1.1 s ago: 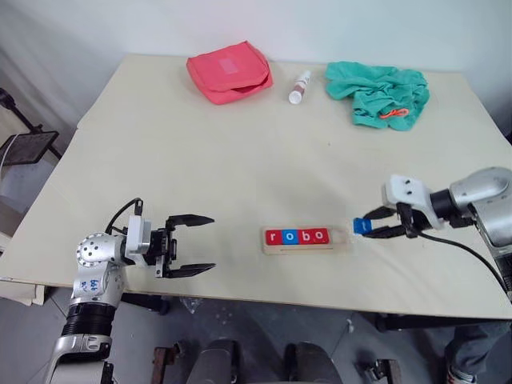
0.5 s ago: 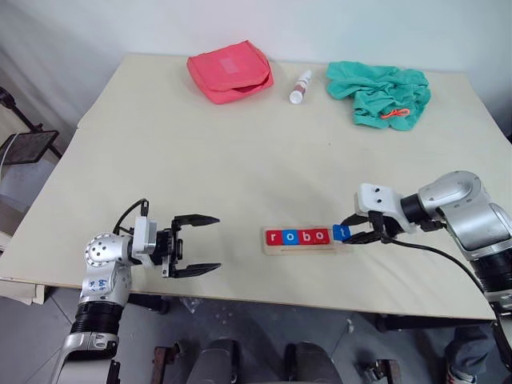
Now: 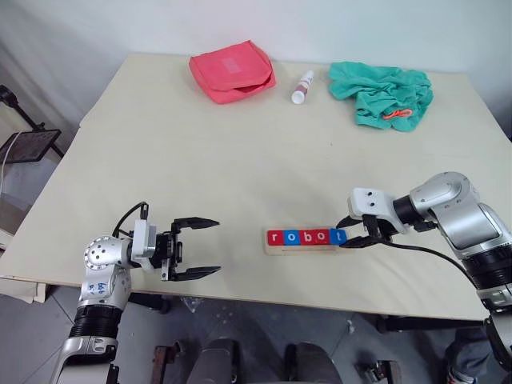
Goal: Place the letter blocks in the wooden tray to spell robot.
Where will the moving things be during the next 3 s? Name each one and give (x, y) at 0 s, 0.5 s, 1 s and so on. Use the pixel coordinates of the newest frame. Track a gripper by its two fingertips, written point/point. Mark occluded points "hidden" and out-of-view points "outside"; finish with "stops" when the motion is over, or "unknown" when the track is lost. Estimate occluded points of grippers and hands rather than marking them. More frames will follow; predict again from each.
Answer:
left gripper: (220, 223)/(222, 267) (221, 222)/(223, 266) (221, 220)/(223, 264) (221, 219)/(223, 263) (215, 211)/(220, 253) (201, 197)/(210, 237) (194, 194)/(202, 232)
right gripper: (335, 227)/(338, 246) (340, 224)/(344, 249) (342, 231)/(344, 244) (342, 237)/(342, 242) (365, 232)/(366, 255) (403, 230)/(399, 265) (422, 226)/(414, 258)

